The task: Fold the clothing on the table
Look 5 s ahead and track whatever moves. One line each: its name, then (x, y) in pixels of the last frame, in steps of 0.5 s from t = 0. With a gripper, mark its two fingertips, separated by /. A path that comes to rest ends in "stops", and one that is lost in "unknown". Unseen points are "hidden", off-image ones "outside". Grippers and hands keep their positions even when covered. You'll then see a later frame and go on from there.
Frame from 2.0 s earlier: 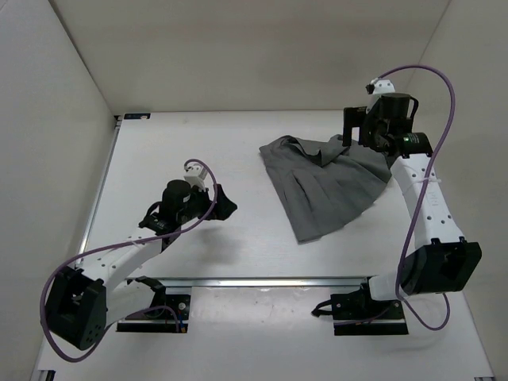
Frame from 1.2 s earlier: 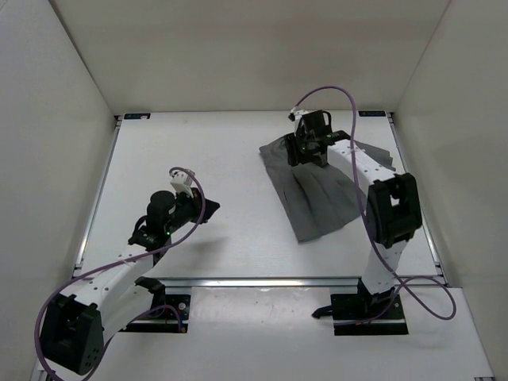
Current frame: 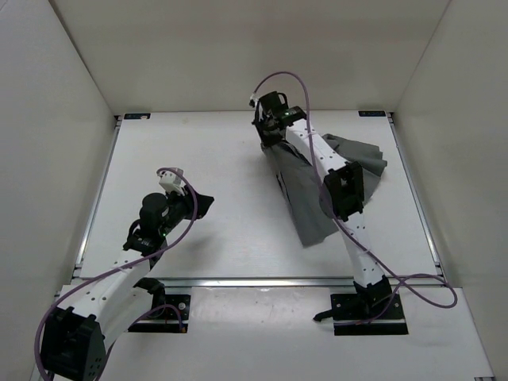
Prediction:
gray pleated skirt: (323, 180) (240, 155) (261, 206) (269, 227) (270, 226) (282, 238) (283, 237) (283, 236) (282, 225) (281, 209) (274, 173)
robot's left gripper: (206, 195)/(214, 196) (191, 181)/(200, 180) (187, 177)/(197, 176) (215, 169)/(226, 169) (205, 162)/(216, 161) (233, 173)/(245, 172) (258, 168)/(272, 170) (271, 173)/(284, 176) (281, 174)/(281, 174) (256, 157)/(256, 157) (216, 124)/(216, 124)
robot's right gripper: (263, 147)/(263, 147) (310, 111)/(310, 111) (312, 179)/(312, 179) (316, 185)/(316, 185) (307, 166)/(307, 166) (322, 194)/(322, 194) (333, 199)/(333, 199) (332, 199)/(332, 199) (333, 200)/(333, 200) (336, 179)/(336, 179) (335, 149)/(335, 149)

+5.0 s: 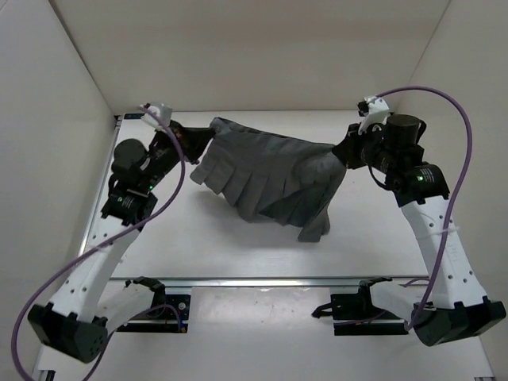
gray pleated skirt: (274, 173) (275, 185) (270, 192) (272, 181) (274, 169) (272, 159) (267, 150) (264, 208) (268, 215) (273, 205) (275, 194)
robot's left gripper: (216, 124)/(216, 124) (200, 123)/(200, 123) (204, 139)/(204, 139) (209, 125)/(209, 125) (201, 111)/(201, 111) (213, 95)/(213, 95) (203, 119)/(203, 119) (195, 191)/(195, 191) (206, 205)/(206, 205) (210, 183)/(210, 183) (215, 169)/(215, 169)
robot's right gripper: (335, 149)/(335, 149) (336, 132)/(336, 132) (314, 144)/(314, 144) (318, 122)/(318, 122) (325, 115)/(325, 115) (312, 89)/(312, 89) (312, 125)/(312, 125) (301, 210)/(301, 210) (314, 215)/(314, 215) (314, 185)/(314, 185) (310, 170)/(310, 170)

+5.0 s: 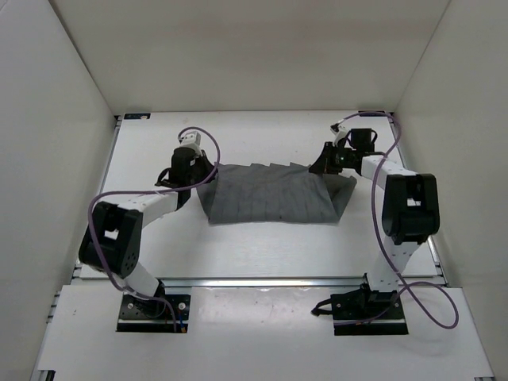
gray pleated skirt: (275, 194) (277, 186) (277, 186) (277, 186) (277, 186) (269, 185) (260, 185) (254, 187) (248, 189) stops
robot's left gripper: (215, 169)/(215, 169) (200, 159)/(213, 155) (213, 179)/(223, 177) (208, 188)/(218, 185) (205, 189)/(215, 186) (206, 193)/(216, 190) (208, 195)/(216, 193) (208, 196)/(216, 193) (207, 196)/(215, 193) (206, 196)/(213, 193) (199, 194)/(208, 191)
robot's right gripper: (310, 170)/(310, 170) (307, 154)/(316, 154) (337, 168)/(355, 174) (342, 186)/(356, 192) (343, 192)/(343, 192) (319, 165)/(319, 165) (272, 165)/(272, 165) (232, 178)/(232, 178) (217, 192)/(217, 192) (216, 201)/(216, 201) (223, 198)/(223, 198)

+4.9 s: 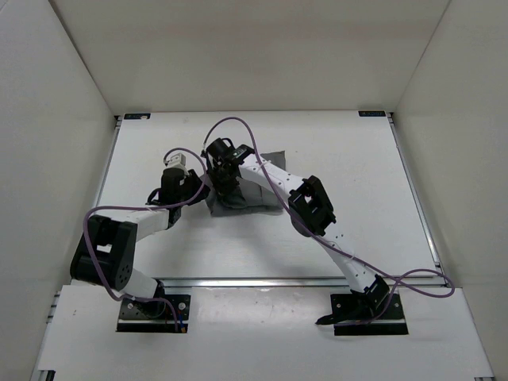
robot's left gripper: (200, 192)/(209, 189) (203, 202)/(208, 199) (212, 196)/(213, 195) (213, 196)/(213, 195) (211, 196)/(212, 196) (203, 192)/(206, 191) (187, 171)/(190, 169) (214, 181)/(217, 179) (228, 195)/(230, 194) (227, 197)/(231, 195) (216, 181)/(236, 176)
robot's right gripper: (221, 199)/(221, 199) (227, 198)/(227, 198) (233, 199)/(233, 199) (218, 199)/(218, 199) (217, 204)/(217, 204) (223, 204)/(223, 204) (212, 193)/(222, 186) (274, 180)/(274, 180) (271, 207)/(271, 207) (269, 207)/(269, 207) (278, 185)/(278, 185)

